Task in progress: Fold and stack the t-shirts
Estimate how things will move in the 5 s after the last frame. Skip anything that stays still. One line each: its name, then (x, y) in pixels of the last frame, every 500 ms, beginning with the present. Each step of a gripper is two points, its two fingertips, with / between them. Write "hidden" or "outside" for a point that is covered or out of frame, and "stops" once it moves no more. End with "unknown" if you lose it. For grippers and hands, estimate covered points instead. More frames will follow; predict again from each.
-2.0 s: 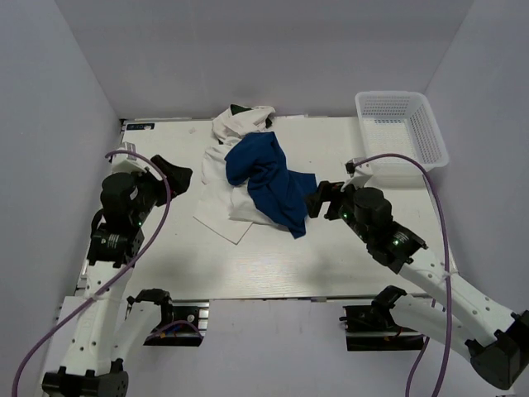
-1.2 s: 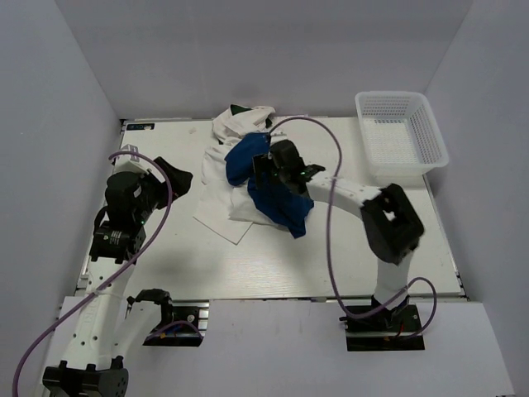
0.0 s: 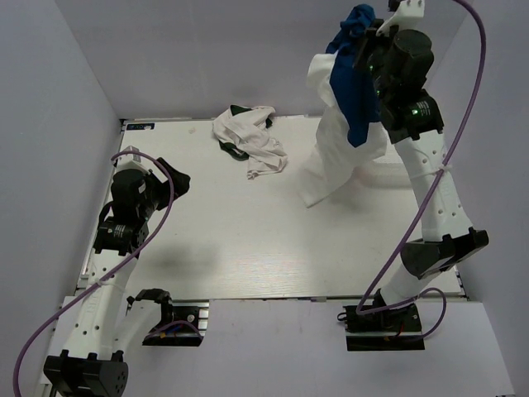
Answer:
blue t-shirt: (357, 74) (323, 85) (294, 150) (282, 185) (282, 183) (323, 106) (397, 90) (399, 117) (398, 134) stops
white t-shirt with red print: (340, 135) (304, 140) (283, 182) (275, 205) (275, 205) (279, 201) stops
robot's left gripper: (164, 190)/(187, 176) (164, 190)/(186, 176) (163, 190)/(185, 176) (165, 191)/(187, 177) (165, 191)/(187, 177) (163, 191)/(186, 177) (162, 191)/(184, 176) (165, 186)/(186, 171) (168, 188)/(189, 172) (168, 194)/(190, 178) (154, 199)/(176, 182)
robot's right gripper: (358, 38)/(361, 38) (321, 45)/(323, 44) (284, 170)/(294, 168) (272, 169)/(294, 163) (285, 162)/(285, 162) (344, 53)/(344, 53) (430, 10)/(430, 10) (434, 61)/(434, 61) (399, 125)/(416, 126) (340, 100)/(368, 98) (269, 204)/(291, 196)

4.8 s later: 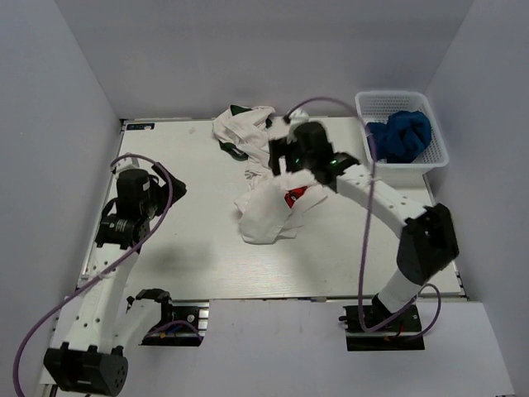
white t-shirt with red print: (281, 197) (278, 197) (282, 181) (349, 110) (396, 100) (403, 125) (402, 133) stops
white t-shirt with green sleeves: (250, 140) (250, 140) (250, 140) (250, 140) (250, 140) (250, 140) (250, 140) (250, 140) (250, 140) (242, 146) (240, 158)
robot's left gripper: (160, 201)/(182, 184) (154, 202)/(176, 184) (154, 202)/(176, 184) (158, 201)/(179, 184) (160, 199)/(181, 182) (165, 195)/(186, 179) (187, 150)/(209, 140) (206, 130)/(226, 124) (225, 126)/(225, 126) (216, 131)/(216, 131) (175, 114)/(175, 114)
robot's right gripper: (270, 164)/(293, 156) (265, 205)/(286, 198) (280, 184)/(282, 183) (359, 83)/(362, 84) (419, 65)/(421, 65) (398, 130)/(400, 130) (356, 106)/(383, 105) (286, 143)/(304, 135) (267, 157)/(273, 153) (288, 156)/(288, 156) (319, 141)/(319, 141)

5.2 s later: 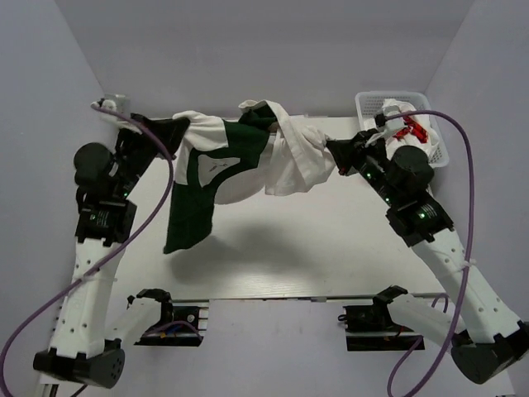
white t-shirt with green sleeves: (241, 164) (258, 198) (258, 198) (258, 196) (263, 176) (266, 167) (265, 178) (258, 202) stops
robot's left gripper: (186, 117)/(186, 117) (194, 183)/(216, 174) (186, 203)/(207, 191) (206, 206)/(221, 199) (207, 174)/(207, 174) (132, 137)/(132, 137) (149, 144)/(149, 144) (191, 179)/(209, 171) (173, 202)/(196, 188) (165, 249)/(185, 230) (168, 240)/(188, 223)
robot's right gripper: (328, 141)/(328, 141) (328, 186)/(353, 190) (303, 192)/(327, 190) (294, 191)/(313, 189) (320, 182)/(320, 182) (406, 136)/(406, 136) (413, 140)/(413, 140) (352, 177)/(352, 177) (329, 180)/(355, 180) (310, 215)/(333, 213) (307, 239)/(329, 232)

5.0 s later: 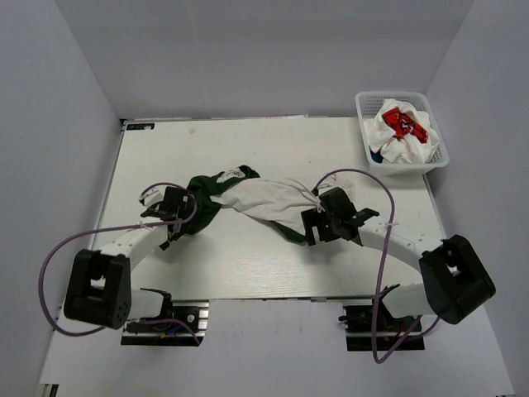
white t-shirt with green sleeves: (260, 202) (261, 202) (260, 191) (256, 182) (241, 236) (241, 226) (269, 229) (272, 229) (273, 229) (272, 218) (262, 202)
robot's left gripper: (168, 240)/(187, 222) (186, 219)/(186, 219) (166, 150)/(166, 150) (60, 86)/(60, 86) outside (161, 59)/(161, 59) (179, 158)/(201, 149) (188, 153)/(211, 144) (225, 184)/(247, 178) (212, 199)/(234, 191) (197, 183)/(219, 174)
robot's right gripper: (307, 238)/(329, 232) (318, 235)/(318, 235) (333, 176)/(333, 176) (414, 111)/(414, 111) (471, 147)/(471, 147) (339, 145)/(339, 145) (312, 184)/(336, 183) (325, 166)/(351, 170) (323, 180)/(338, 182) (339, 142)/(339, 142) (321, 141)/(344, 139)

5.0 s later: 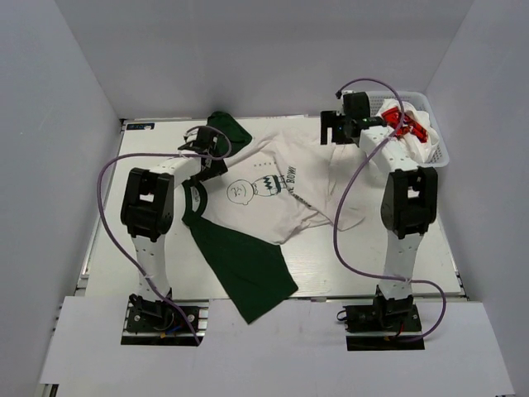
white t-shirt with green sleeves: (261, 201) (261, 201) (261, 201) (257, 198) (253, 193) (252, 187) (251, 180) stops
robot's left gripper: (197, 183)/(219, 174) (198, 200)/(221, 190) (214, 229)/(237, 222) (201, 223)/(224, 214) (190, 212)/(213, 204) (186, 197)/(210, 192) (185, 187)/(208, 181) (183, 184)/(206, 176) (179, 184)/(203, 171) (187, 254)/(208, 239) (209, 260)/(211, 259)
robot's right gripper: (321, 141)/(344, 140) (320, 189)/(344, 189) (327, 212)/(329, 212) (340, 196)/(340, 196) (349, 168)/(349, 168) (335, 159)/(345, 158) (332, 182)/(348, 180) (338, 184)/(338, 184) (344, 189)/(348, 190) (334, 202)/(357, 207) (338, 201)/(361, 208)

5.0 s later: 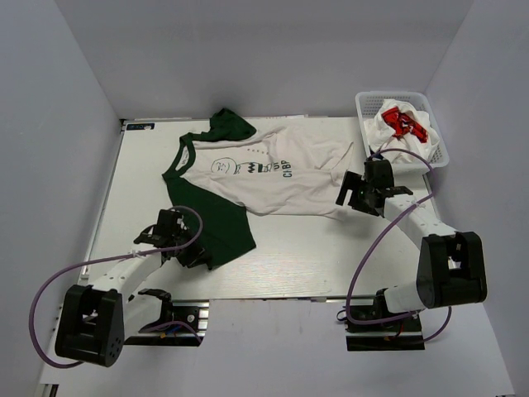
white t-shirt with green sleeves: (249, 179) (248, 179) (248, 179) (248, 179) (248, 179) (248, 177) (245, 170) (240, 159) (240, 197) (250, 222) (260, 238)
robot's left gripper: (207, 260)/(211, 257) (207, 255)/(207, 255) (204, 258)/(204, 258) (203, 257)/(203, 257) (203, 255)/(203, 255) (203, 253)/(203, 253) (187, 178)/(187, 178) (85, 106)/(85, 106) outside (154, 46)/(154, 46) (182, 150)/(205, 146)
robot's right gripper: (338, 201)/(361, 208) (334, 205)/(357, 211) (325, 206)/(346, 212) (323, 200)/(343, 206) (322, 196)/(340, 201) (336, 202)/(336, 202) (356, 163)/(356, 163) (409, 113)/(409, 113) (514, 111)/(514, 111) (380, 114)/(380, 114) (331, 167)/(354, 168)

